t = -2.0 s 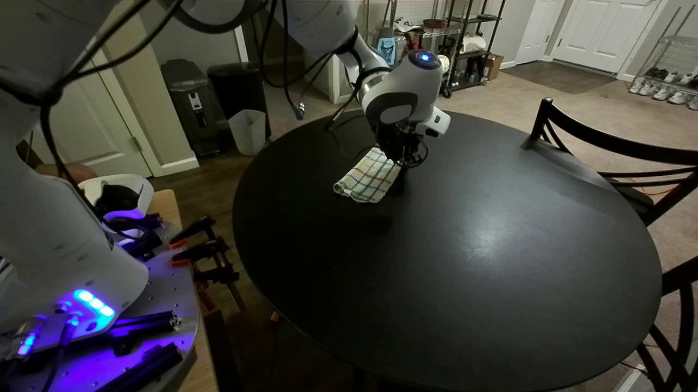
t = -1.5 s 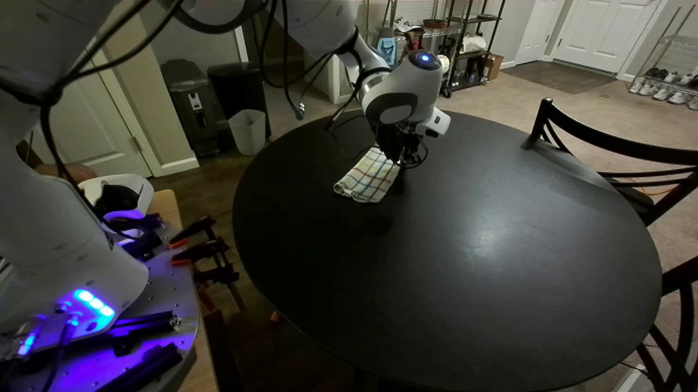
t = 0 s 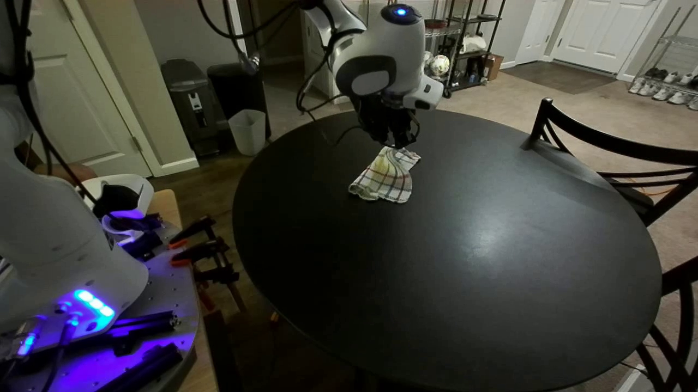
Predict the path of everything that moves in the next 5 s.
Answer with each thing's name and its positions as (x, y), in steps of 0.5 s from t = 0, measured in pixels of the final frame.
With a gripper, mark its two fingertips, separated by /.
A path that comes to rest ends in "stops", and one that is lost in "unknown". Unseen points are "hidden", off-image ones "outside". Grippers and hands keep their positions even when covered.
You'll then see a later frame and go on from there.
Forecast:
white plaid dish towel: (386, 174) (379, 170) (374, 170) (356, 171) (352, 172) (348, 173) (346, 174) (346, 174) (347, 173) (346, 169) (341, 167)
gripper: (400, 147)/(399, 147) (355, 160)/(355, 160) (346, 158)/(345, 157) (325, 146)/(325, 146) (334, 144)/(334, 143) (324, 151)/(324, 151) (321, 158)/(321, 158) (322, 159)/(322, 159) (328, 156)/(328, 156) (323, 149)/(323, 149) (313, 152)/(305, 149)

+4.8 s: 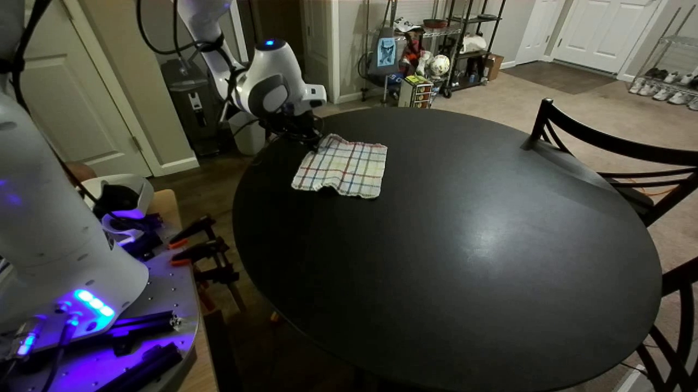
gripper: (316, 150)/(312, 148) (318, 152)/(305, 146) (336, 147)/(319, 134) (352, 150)/(337, 132) (344, 166)/(329, 148) (327, 166)/(311, 149) (331, 156)/(314, 141) (334, 153)/(317, 139) (336, 152)/(319, 139) (336, 151)/(319, 138) (327, 151)/(310, 138)

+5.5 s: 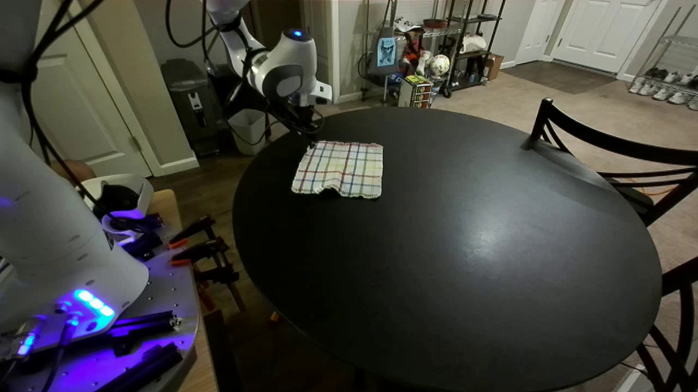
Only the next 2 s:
gripper: (311, 146)/(294, 132) (307, 142)/(290, 128) (333, 139)/(317, 125) (327, 133)/(313, 117) (325, 129)/(312, 112)

